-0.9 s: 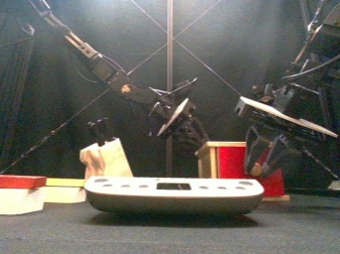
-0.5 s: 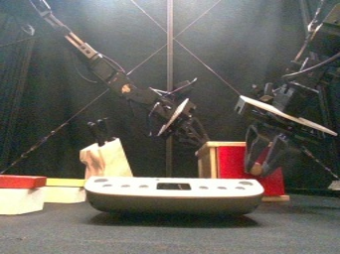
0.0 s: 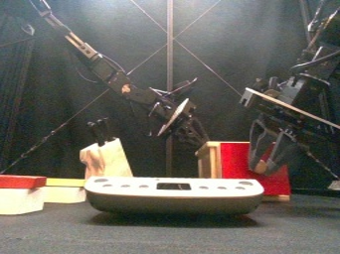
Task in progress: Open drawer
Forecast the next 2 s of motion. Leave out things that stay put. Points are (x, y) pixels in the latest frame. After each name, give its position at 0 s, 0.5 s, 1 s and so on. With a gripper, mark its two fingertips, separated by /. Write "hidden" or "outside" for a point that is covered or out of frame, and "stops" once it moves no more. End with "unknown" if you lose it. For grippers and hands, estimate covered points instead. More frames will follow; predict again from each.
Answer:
red wooden drawer: (253, 169) (257, 168) (262, 167) stops
right gripper: (251, 169)/(267, 174) (257, 167)/(274, 172) (263, 167)/(280, 173) stops

